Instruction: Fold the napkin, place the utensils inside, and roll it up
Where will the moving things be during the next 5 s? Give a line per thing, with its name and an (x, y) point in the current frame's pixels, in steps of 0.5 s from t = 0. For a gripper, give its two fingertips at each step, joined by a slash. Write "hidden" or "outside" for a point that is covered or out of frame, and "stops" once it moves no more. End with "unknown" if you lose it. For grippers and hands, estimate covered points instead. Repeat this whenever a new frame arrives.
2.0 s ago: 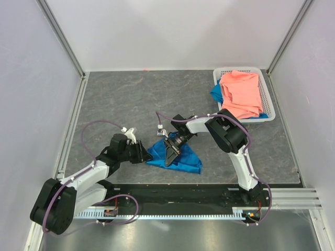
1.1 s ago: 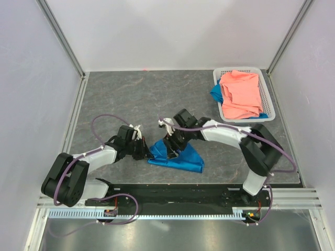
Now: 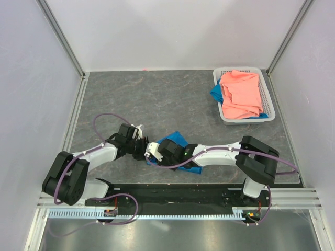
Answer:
robot's left gripper: (152, 158)/(156, 157) (143, 151)/(151, 150) (145, 155)/(152, 154) (146, 157)/(152, 156) (150, 158)/(150, 158) (153, 155)/(153, 155) (154, 155)/(154, 155) (154, 155)/(154, 155) (145, 150)/(153, 148) (139, 152)/(150, 151) (143, 156)/(152, 154)
robot's right gripper: (167, 165)/(167, 163) (163, 169)/(164, 167) (162, 169)/(163, 168) (163, 167)/(163, 167) (162, 166)/(163, 166) (162, 154)/(167, 149) (160, 163)/(165, 151) (164, 161)/(166, 155) (162, 162)/(163, 159) (162, 163)/(162, 161) (163, 164)/(163, 164)

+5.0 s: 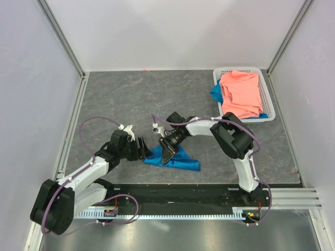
robot's left gripper: (142, 155)/(152, 154) (150, 156)/(150, 156) (149, 157)/(149, 157) (150, 157)/(150, 157) (150, 156)/(152, 156) (145, 149)/(152, 147) (145, 154)/(151, 153) (149, 158)/(150, 157) (151, 157)/(151, 157) stops
robot's right gripper: (163, 164)/(163, 163) (163, 165)/(164, 164) (167, 159)/(172, 150) (166, 168)/(171, 155) (167, 165)/(168, 161) (167, 164)/(168, 162) (166, 167)/(167, 166) (167, 168)/(168, 168) (166, 161)/(171, 156) (163, 164)/(167, 154) (167, 166)/(170, 158)

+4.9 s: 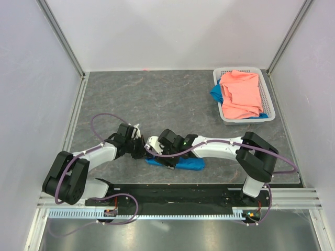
robot's left gripper: (152, 156)/(152, 156) (148, 154)/(154, 152) (141, 151)/(149, 150) (145, 154)/(151, 154) (150, 157)/(151, 157) (150, 156)/(150, 156) (150, 156)/(150, 156) (149, 155)/(153, 154) (140, 150)/(148, 148) (142, 157)/(149, 155) (148, 156)/(148, 156)
robot's right gripper: (166, 167)/(169, 158) (167, 163)/(169, 160) (167, 165)/(168, 163) (166, 167)/(167, 166) (165, 165)/(167, 165) (167, 155)/(172, 146) (165, 169)/(169, 157) (166, 166)/(167, 160) (162, 166)/(163, 163) (163, 164)/(164, 164) (163, 163)/(165, 162)

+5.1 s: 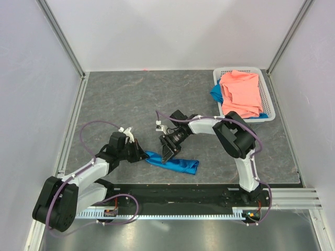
blue napkin: (172, 163) (173, 163) (173, 163) (172, 162) (172, 162) (171, 162) (172, 159) (173, 154) (173, 155) (173, 156) (174, 151)
robot's left gripper: (148, 156)/(148, 156) (150, 155)/(150, 155) (150, 155)/(150, 155) (146, 153)/(154, 150) (143, 152)/(151, 150) (146, 151)/(151, 150) (150, 151)/(150, 151) (151, 149)/(151, 149) (152, 149)/(152, 149) (152, 150)/(152, 150) (145, 137)/(154, 135)
robot's right gripper: (163, 162)/(166, 161) (164, 168)/(170, 156) (167, 166)/(172, 152) (165, 161)/(167, 158) (163, 161)/(164, 160) (164, 162)/(165, 162) (161, 161)/(166, 160) (166, 163)/(172, 150) (165, 161)/(170, 145) (166, 161)/(171, 148) (168, 154)/(171, 149)

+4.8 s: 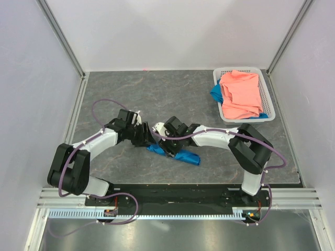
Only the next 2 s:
blue napkin: (174, 154) (174, 145) (179, 128) (181, 125) (181, 124)
robot's left gripper: (149, 145)/(155, 143) (135, 128)/(144, 125) (130, 128)/(140, 126) (128, 127)/(139, 125) (125, 121)/(137, 121)
robot's right gripper: (168, 155)/(171, 150) (168, 148)/(172, 144) (174, 127)/(178, 124) (173, 126)/(184, 119) (183, 105)/(196, 97)

